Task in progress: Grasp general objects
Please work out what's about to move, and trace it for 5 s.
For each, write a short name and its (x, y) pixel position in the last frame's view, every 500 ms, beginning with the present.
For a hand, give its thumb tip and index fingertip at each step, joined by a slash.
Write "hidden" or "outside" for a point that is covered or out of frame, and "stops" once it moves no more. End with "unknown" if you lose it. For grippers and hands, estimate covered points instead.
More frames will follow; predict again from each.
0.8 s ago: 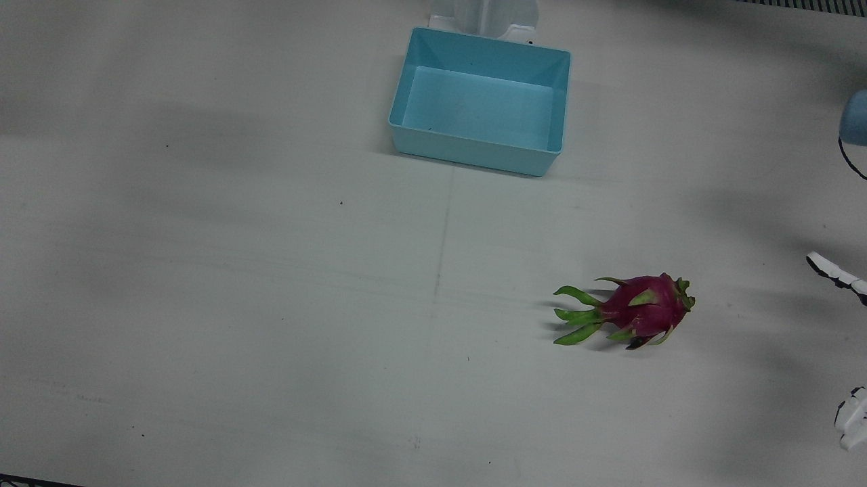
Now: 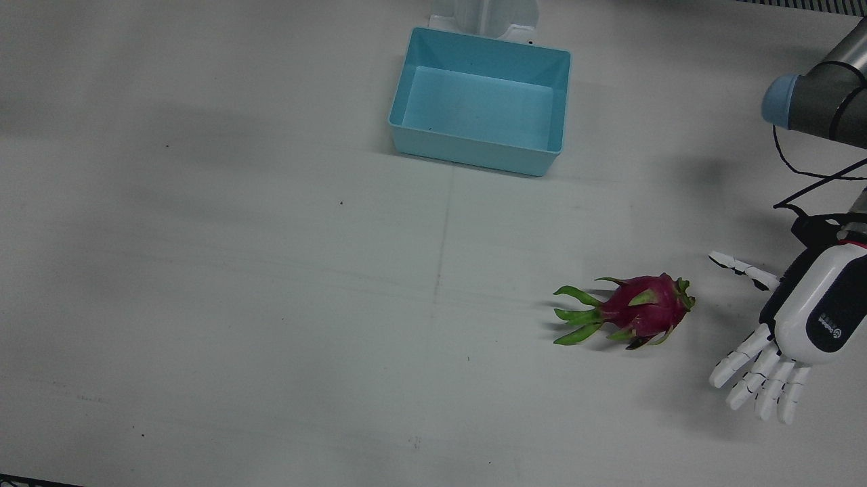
pink dragon fruit: (637, 308) (637, 308) (637, 308) (637, 308) (634, 305) (623, 304) (603, 308) (583, 312) (565, 314) (554, 313) (555, 311)
white five-fingered robot hand: (711, 256)/(714, 381) (680, 246)/(669, 363) (672, 252)/(659, 358) (666, 258)/(649, 354) (665, 257)/(659, 340) (660, 255)/(663, 328) (648, 258)/(653, 322) (637, 260)/(643, 317) (616, 249)/(609, 339) (588, 233)/(562, 360) (560, 230)/(524, 347)

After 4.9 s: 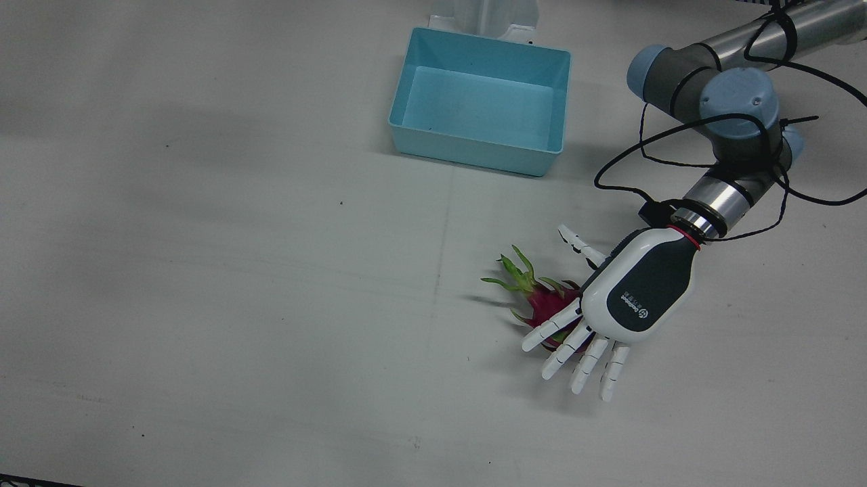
pink dragon fruit: (555, 311) (555, 311) (553, 316) (554, 318) (555, 319) (556, 315) (553, 305) (537, 280) (491, 181) (445, 82) (435, 50)
white five-fingered robot hand: (561, 229)/(526, 346) (554, 240)/(515, 350) (563, 254)/(526, 364) (572, 270)/(531, 371) (580, 288)/(535, 377) (581, 283)/(545, 363) (577, 271)/(551, 345) (559, 244)/(536, 324) (515, 154)/(479, 222) (471, 64)/(423, 121) (462, 37)/(408, 85)

